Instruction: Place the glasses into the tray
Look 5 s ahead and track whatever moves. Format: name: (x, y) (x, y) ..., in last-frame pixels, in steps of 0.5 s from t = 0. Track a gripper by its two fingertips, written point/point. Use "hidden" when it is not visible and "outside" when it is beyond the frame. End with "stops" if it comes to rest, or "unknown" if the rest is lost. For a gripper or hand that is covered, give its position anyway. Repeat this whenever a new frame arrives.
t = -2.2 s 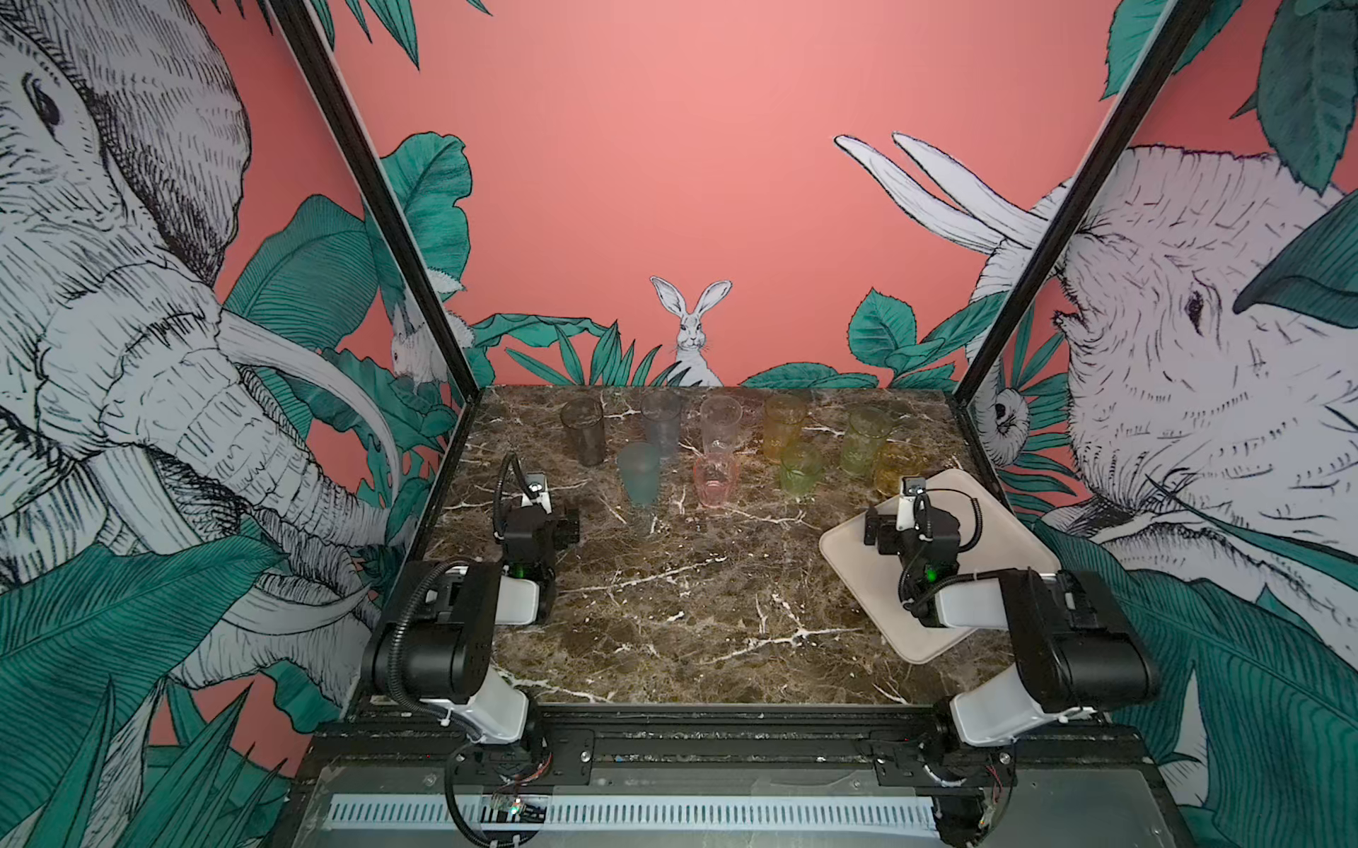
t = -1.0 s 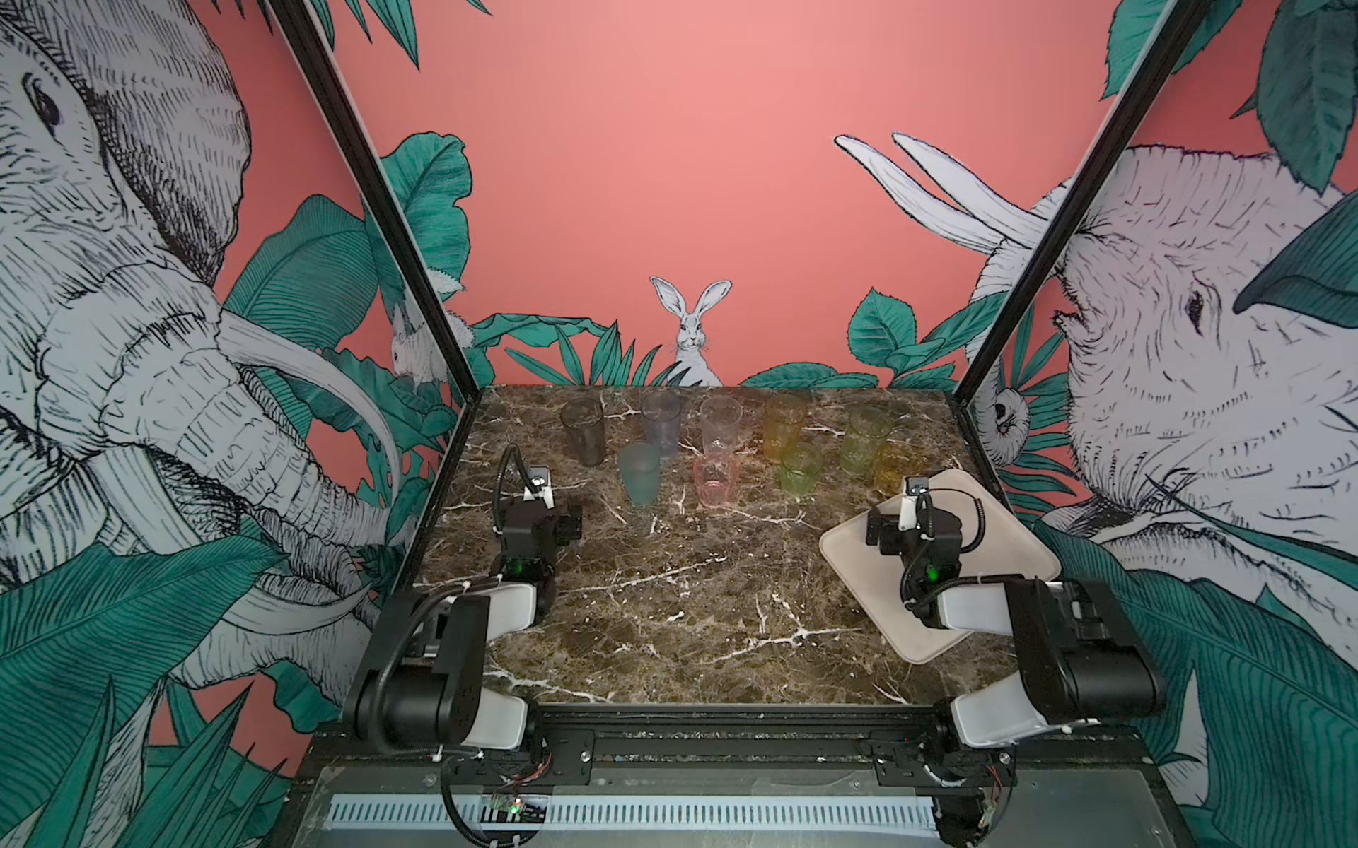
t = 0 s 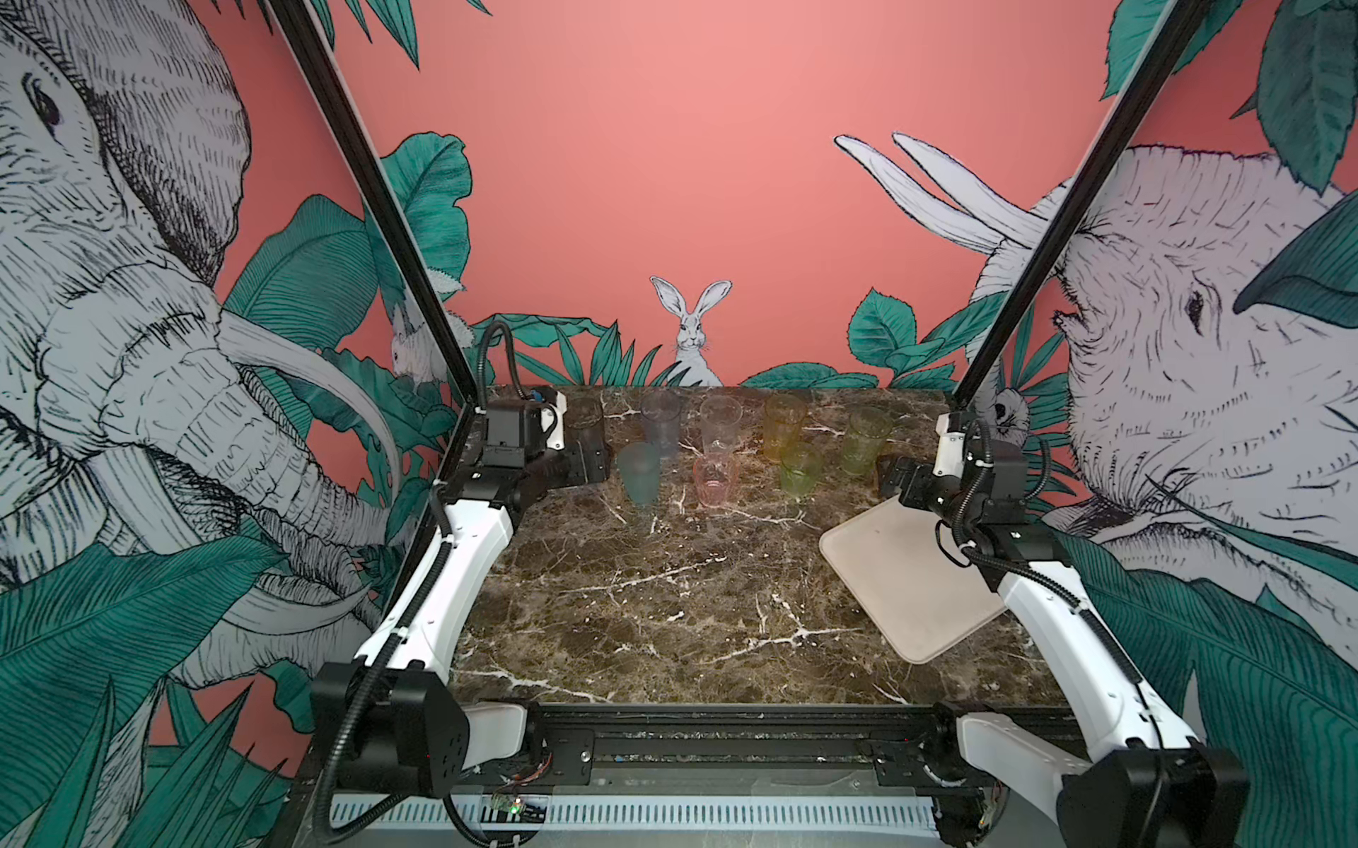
beige tray: (938, 562) (938, 562) (938, 562) (938, 562) (938, 562) (938, 562) (938, 562) (938, 562) (936, 563) (917, 574) (881, 589)
robot's left gripper: (564, 459)/(614, 453) (645, 482)/(694, 486) (733, 510)/(780, 518) (801, 549)/(849, 564) (808, 559)/(856, 573) (819, 563)/(864, 576) (822, 572)/(856, 582) (825, 574)/(853, 582) (826, 571)/(848, 577) (802, 566)/(816, 569) (762, 565)/(771, 566)
robot's right gripper: (879, 459)/(924, 469) (862, 460)/(903, 469) (868, 462)/(908, 476) (867, 473)/(906, 489) (873, 477)/(913, 495) (906, 483)/(950, 512) (920, 485)/(964, 519) (920, 483)/(964, 517) stops

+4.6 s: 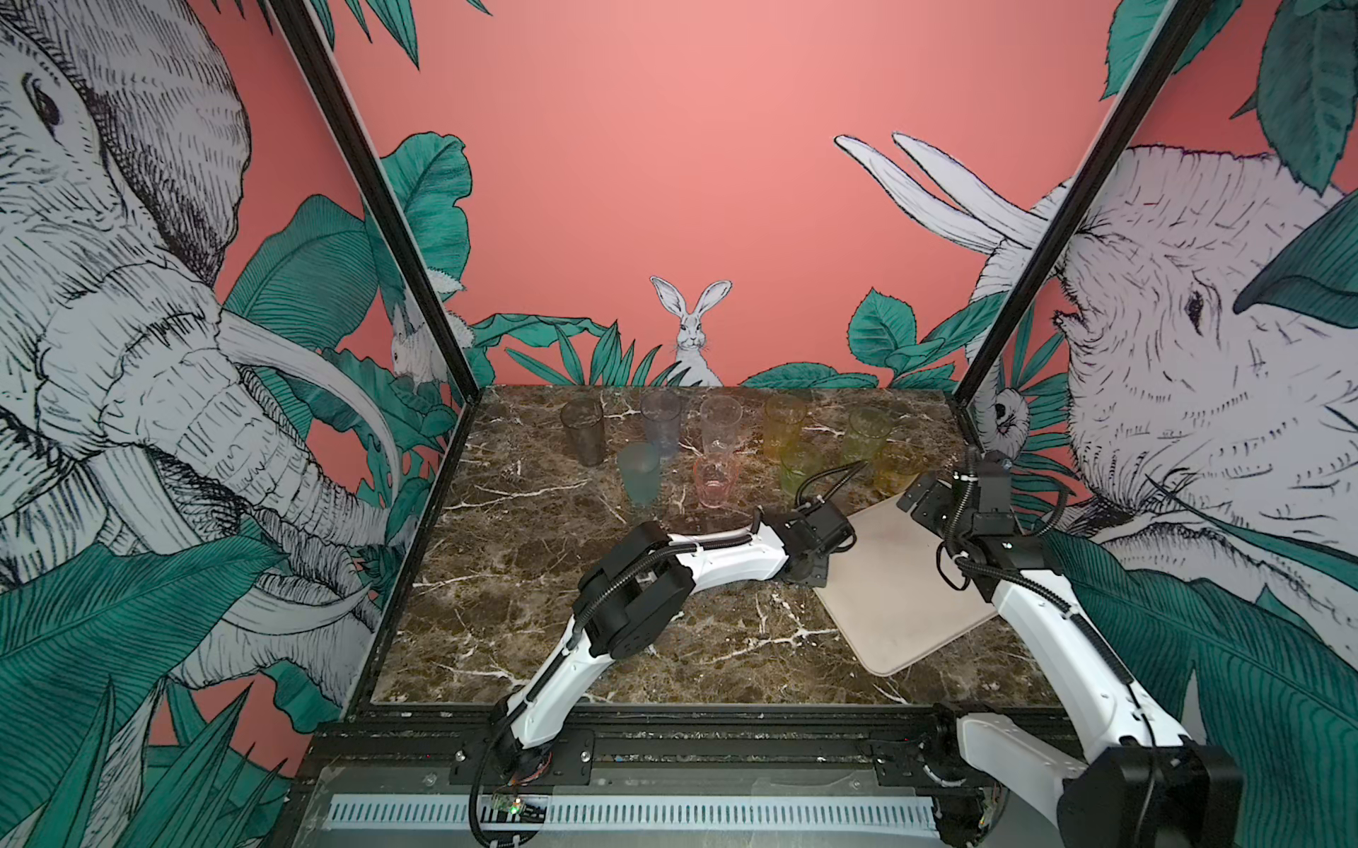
beige tray: (912, 577) (873, 593) (844, 603) (836, 604) (822, 605) (786, 607) (755, 608) (745, 604) stops
robot's left gripper: (795, 566)/(809, 569) (755, 564)/(762, 565) (711, 561)/(724, 562) (714, 586)/(728, 587) (720, 591)/(726, 592) (686, 585)/(689, 585) (642, 585)/(645, 585) (637, 585)/(640, 585) (624, 581)/(638, 581) (590, 518)/(619, 513) (545, 473)/(576, 459)
robot's right gripper: (912, 483)/(955, 516) (910, 482)/(953, 515) (909, 482)/(952, 514) (906, 482)/(949, 514) (905, 481)/(948, 513) (904, 481)/(947, 513) (903, 482)/(944, 514) (901, 482)/(942, 513) (898, 480)/(939, 511) (849, 485)/(884, 504) (791, 498)/(828, 499)

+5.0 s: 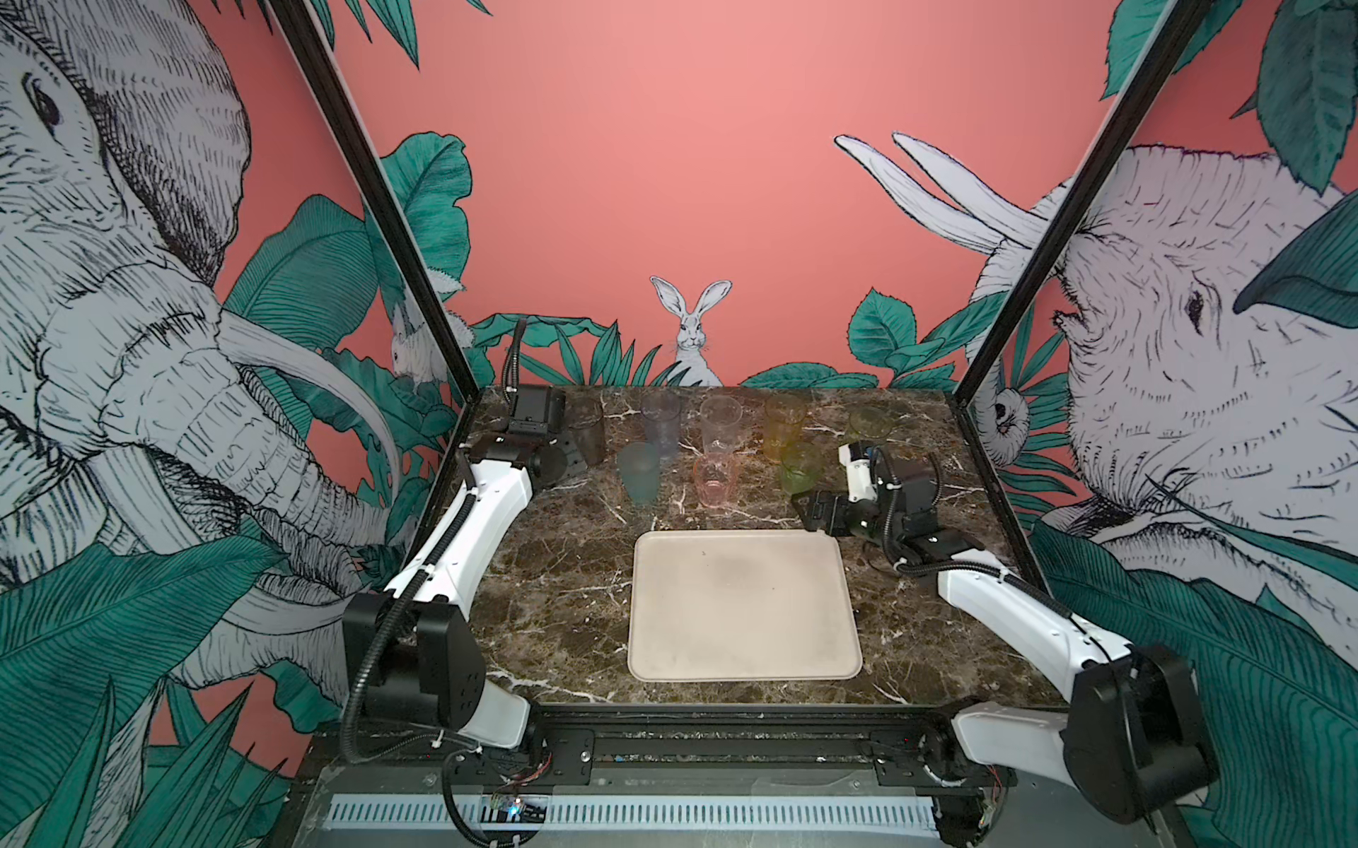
smoky gray glass: (584, 430) (584, 430) (584, 430) (584, 430) (584, 431) (584, 431) (584, 432) (581, 437) (566, 452) (587, 475) (624, 498)
robot's left gripper: (545, 473)/(576, 459) (551, 444)/(581, 428) (542, 424)/(570, 407) (551, 428)/(574, 416) (557, 426)/(570, 420) (560, 432)/(568, 428) (563, 436)/(566, 434) (560, 442)/(563, 440) (540, 456)/(544, 455) (550, 480)/(554, 479) (598, 492)/(602, 492)
robot's right gripper: (791, 498)/(828, 499) (758, 511)/(797, 500) (752, 515)/(791, 502) stops

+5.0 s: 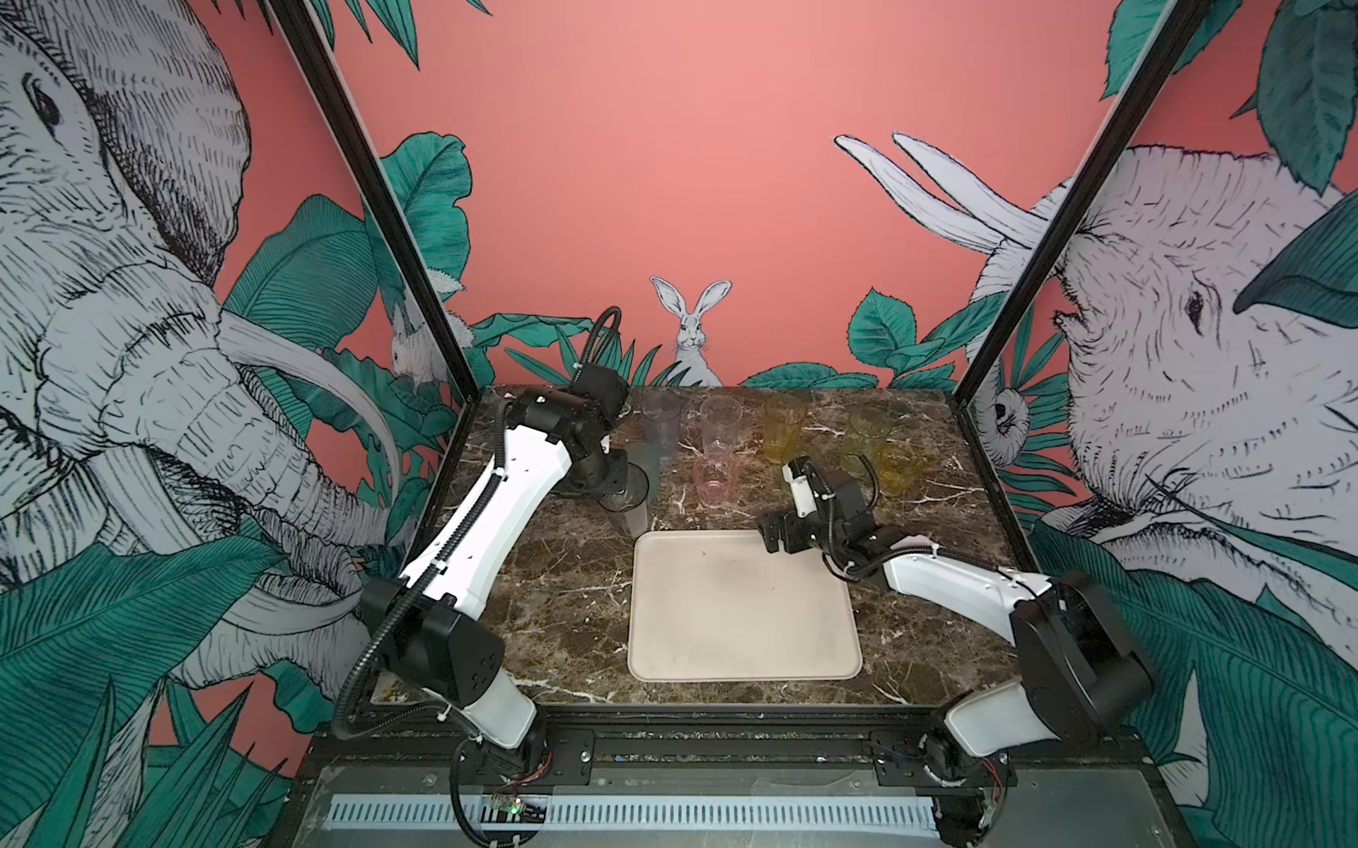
smoky gray glass: (624, 498) (650, 518) (658, 528) stops
robot's left gripper: (598, 492)/(602, 492) (624, 508)/(628, 509) (634, 519)/(638, 519) (637, 521)/(641, 521) (639, 519)/(643, 520) (636, 515)/(652, 516) (629, 492)/(652, 494) (611, 451)/(643, 455) (603, 425)/(637, 426) (616, 415)/(647, 409) (624, 407)/(653, 401)

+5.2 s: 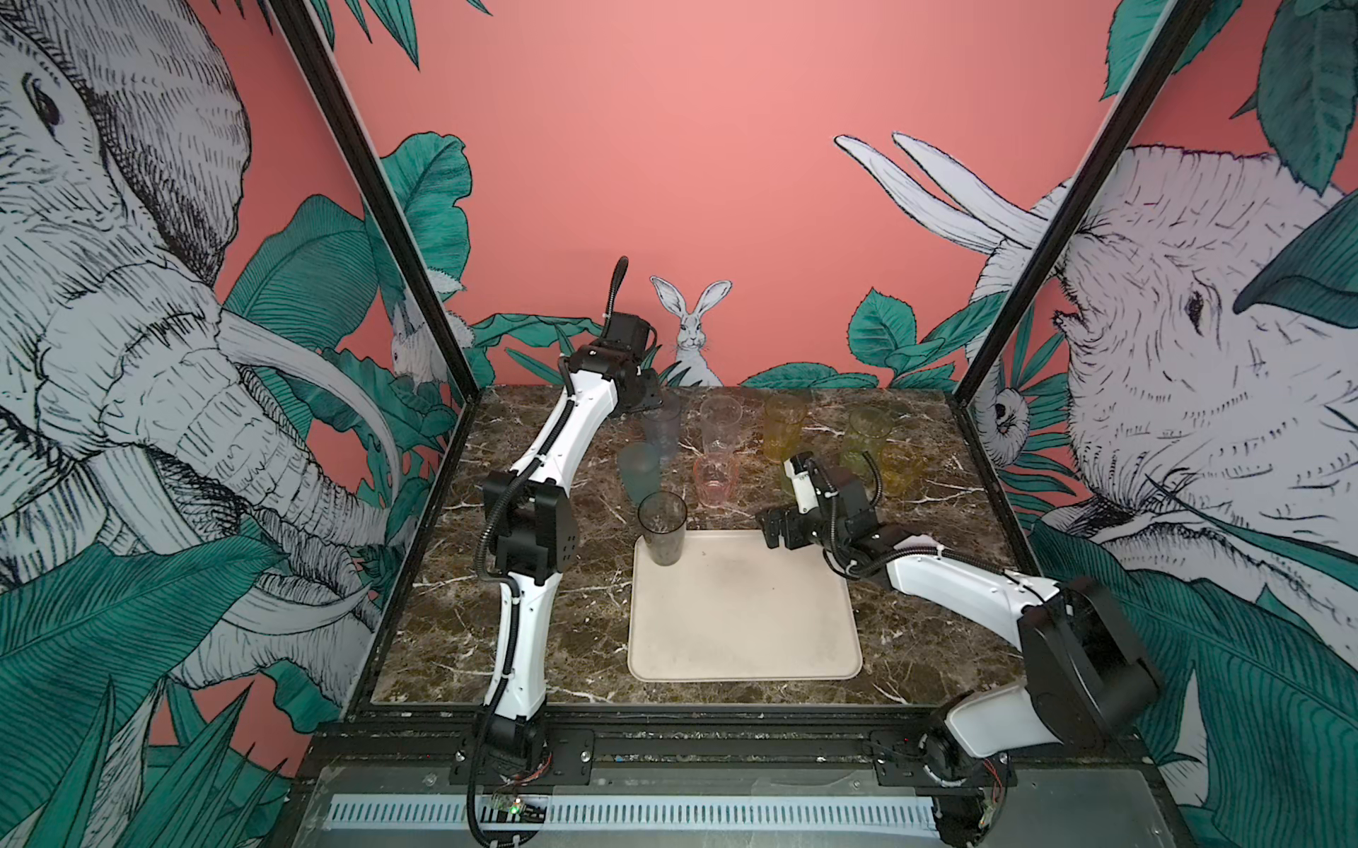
pale blue glass: (660, 428) (660, 428) (660, 428) (667, 423) (670, 419) (664, 418) (654, 407) (668, 435) (696, 464) (679, 509) (668, 569)
robot's left gripper: (628, 403)/(656, 397) (640, 414)/(658, 410) (643, 413)/(654, 410) (649, 414)/(653, 413) (651, 414)/(654, 413) (642, 416)/(645, 415) (627, 405)/(631, 404) (640, 429)/(644, 429) (666, 453)/(670, 453) (650, 497)/(655, 498) (644, 561)/(648, 562)

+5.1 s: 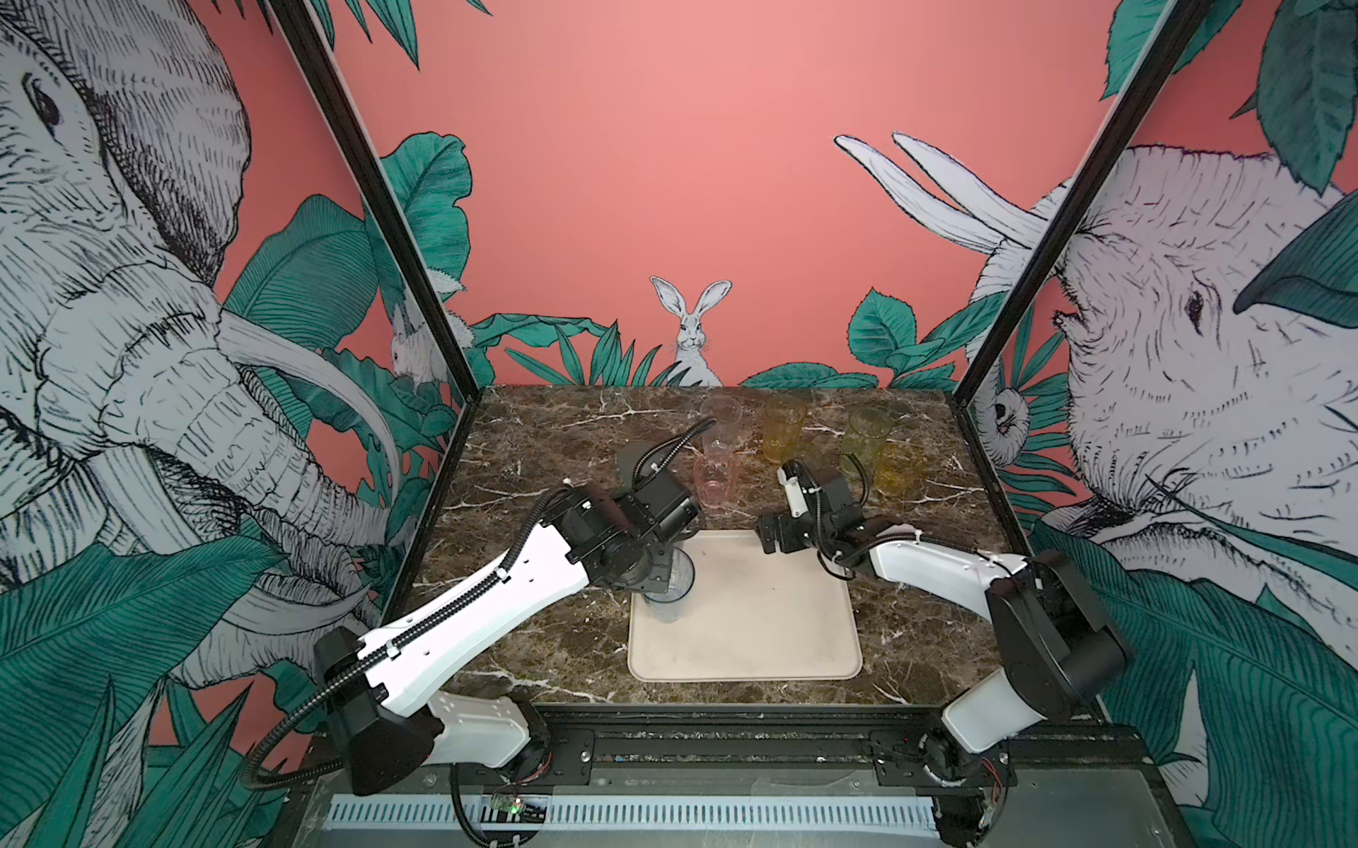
robot's left gripper: (638, 571)/(642, 572) (631, 575)/(635, 575) (639, 564)/(644, 564) (638, 562)/(642, 562) (641, 559)/(645, 559) (642, 563)/(646, 562) (641, 563)/(645, 563) (630, 565)/(650, 564) (625, 535)/(655, 534) (631, 481)/(669, 480) (632, 443)/(670, 440)

